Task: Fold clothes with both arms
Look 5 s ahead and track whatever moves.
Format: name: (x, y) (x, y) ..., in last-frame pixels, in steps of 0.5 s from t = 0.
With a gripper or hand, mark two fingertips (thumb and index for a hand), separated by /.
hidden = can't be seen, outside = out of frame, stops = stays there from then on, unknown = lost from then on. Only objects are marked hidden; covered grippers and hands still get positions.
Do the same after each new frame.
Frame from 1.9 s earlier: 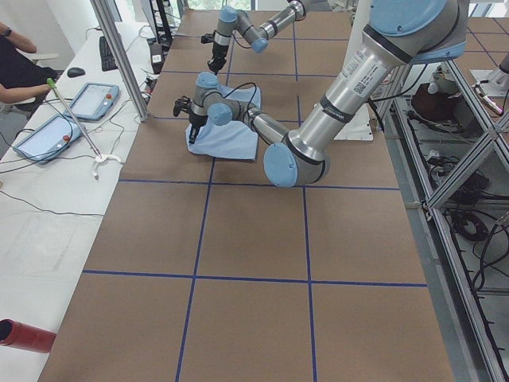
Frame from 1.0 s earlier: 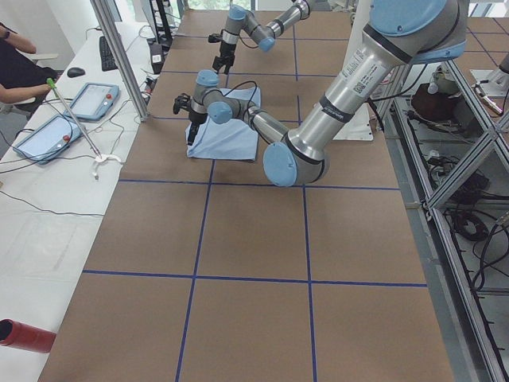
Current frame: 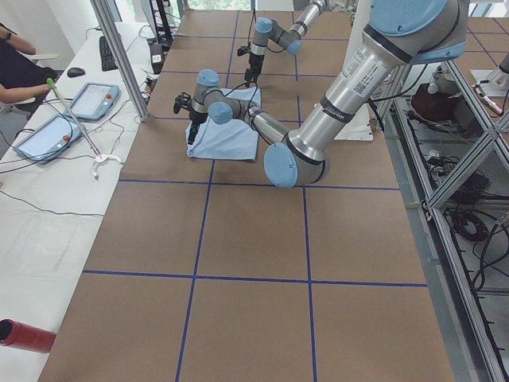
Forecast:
light blue shirt: (226, 123) (226, 123) (226, 123) (232, 119) (237, 115) (245, 111) (272, 104) (278, 103) stops
robot's left gripper: (190, 144)/(195, 131) (190, 144)/(195, 131) (190, 144)/(195, 131) (190, 145)/(195, 132) (190, 145)/(195, 132) (190, 145)/(195, 132) (191, 147)/(195, 133) (191, 144)/(196, 130) (203, 133)/(208, 119) (228, 129)/(228, 113) (262, 127)/(258, 113)
robot's right gripper: (248, 88)/(255, 84) (253, 91)/(259, 86) (255, 93)/(260, 88) (257, 92)/(258, 91) (260, 86)/(260, 85) (281, 77)/(281, 76) (316, 81)/(316, 80) (327, 82)/(327, 80) (301, 80)/(305, 76) (278, 71)/(283, 69) (272, 70)/(277, 68)

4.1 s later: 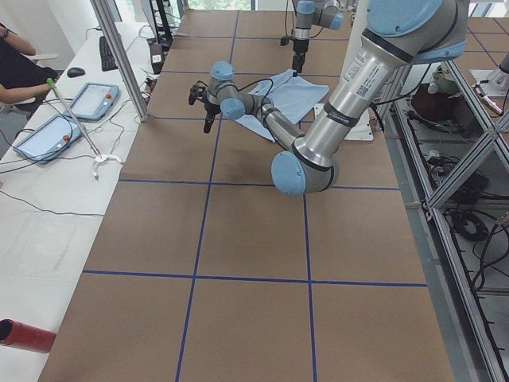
light blue shirt: (277, 105) (277, 105) (277, 105) (277, 105) (277, 105) (277, 105) (272, 108) (265, 112) (256, 116) (242, 120) (234, 123)
robot's left gripper: (206, 133)/(211, 118) (234, 128)/(233, 113) (265, 129)/(260, 115) (273, 140)/(266, 128) (275, 143)/(269, 132) (276, 141)/(273, 136) (274, 136)/(274, 136) (256, 137)/(256, 137) (223, 142)/(223, 142) (193, 136)/(193, 136) (182, 132)/(182, 131)
robot's right gripper: (296, 78)/(300, 75) (276, 71)/(281, 69) (272, 70)/(277, 68) (270, 73)/(276, 71) (270, 74)/(275, 72) (270, 74)/(275, 72) (269, 73)/(275, 71) (265, 68)/(271, 67) stops

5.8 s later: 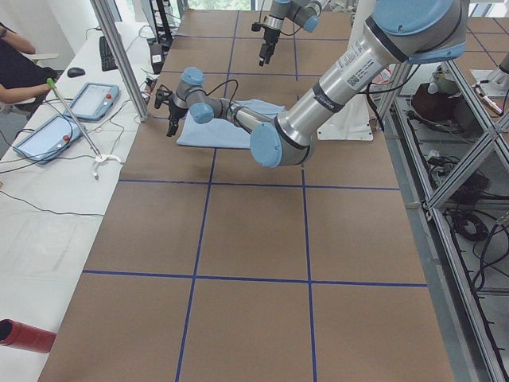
hand on the left: (3, 32)/(0, 29) (3, 33)/(0, 29) (3, 33)/(0, 30) (3, 34)/(0, 31) (3, 34)/(0, 31) (3, 35)/(0, 31) (4, 35)/(0, 31) (5, 35)/(0, 31) (5, 33)/(0, 30) (6, 34)/(0, 34) (14, 45)/(8, 47)
robot's left gripper: (169, 136)/(171, 121) (176, 139)/(180, 124) (190, 139)/(195, 123) (193, 140)/(198, 124) (193, 140)/(198, 124) (193, 140)/(198, 124) (194, 139)/(199, 123) (194, 138)/(199, 122) stops
robot's right gripper: (261, 68)/(267, 65) (258, 79)/(263, 72) (264, 97)/(265, 87) (273, 113)/(271, 101) (276, 117)/(274, 104) (277, 116)/(275, 103) (277, 115)/(275, 102) (276, 112)/(274, 98) (275, 105)/(273, 91) (272, 101)/(270, 88) (264, 107)/(263, 95)

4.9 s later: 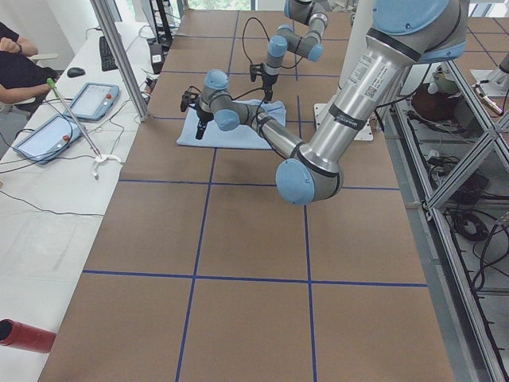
hand on the left: (8, 41)/(1, 45) (37, 56)/(35, 58) (63, 70)/(67, 70) (66, 66)/(70, 66) (68, 63)/(72, 64) (69, 63)/(72, 65) (70, 63)/(73, 65) (71, 61)/(74, 63) (70, 62)/(73, 64) (68, 65)/(70, 67) (65, 68)/(67, 70)

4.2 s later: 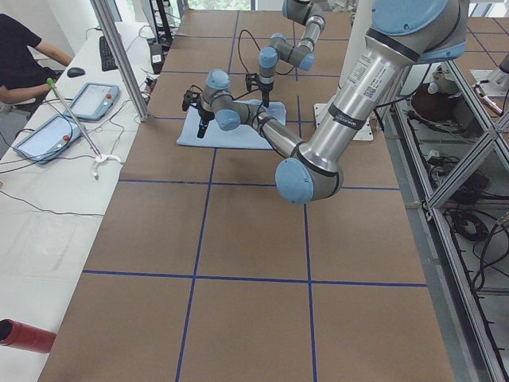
hand on the left: (69, 63)/(72, 64) (66, 66)/(69, 68) (63, 69)/(65, 72) (60, 72)/(62, 76) (57, 74)/(56, 78) (54, 75)/(50, 80) (51, 74)/(48, 79) (49, 73)/(46, 79) (49, 72)/(47, 78) (51, 74)/(50, 80) (53, 76)/(54, 81)
hand on the right: (49, 84)/(52, 88) (49, 84)/(52, 88) (49, 84)/(52, 88) (49, 84)/(52, 88) (50, 83)/(54, 85) (51, 81)/(55, 82) (49, 76)/(55, 77) (47, 71)/(54, 72) (47, 71)/(54, 72) (48, 76)/(53, 78) (49, 82)/(53, 85)
robot's left gripper: (200, 137)/(205, 121) (201, 137)/(206, 121) (202, 137)/(207, 121) (203, 137)/(207, 121) (221, 132)/(223, 115) (254, 129)/(251, 113) (278, 139)/(272, 125) (282, 148)/(275, 134) (285, 151)/(278, 138) stops
robot's right gripper: (266, 110)/(264, 97) (264, 107)/(263, 95) (262, 104)/(262, 91) (260, 99)/(260, 87) (259, 89)/(259, 78) (261, 84)/(262, 74) stops

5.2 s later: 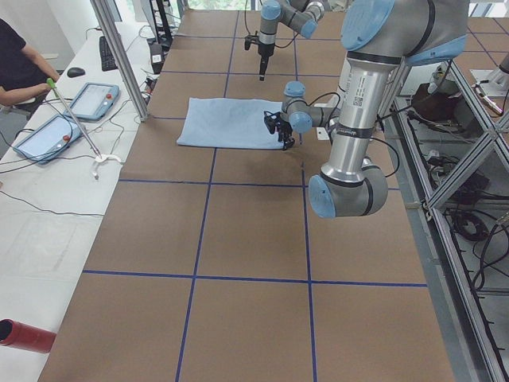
robot's left gripper: (284, 150)/(280, 142) (285, 150)/(281, 142) (283, 145)/(283, 145) (284, 145)/(284, 144) (287, 139)/(287, 139) (287, 136)/(287, 136) (287, 135)/(287, 135) stops
robot's right gripper: (262, 81)/(264, 72) (262, 81)/(265, 72) (262, 81)/(265, 72) (263, 81)/(265, 72) (269, 88)/(274, 79) (279, 100)/(287, 92) (279, 107)/(287, 99) (277, 107)/(285, 98) (276, 106)/(284, 98) (278, 107)/(287, 99) (283, 109)/(291, 101)

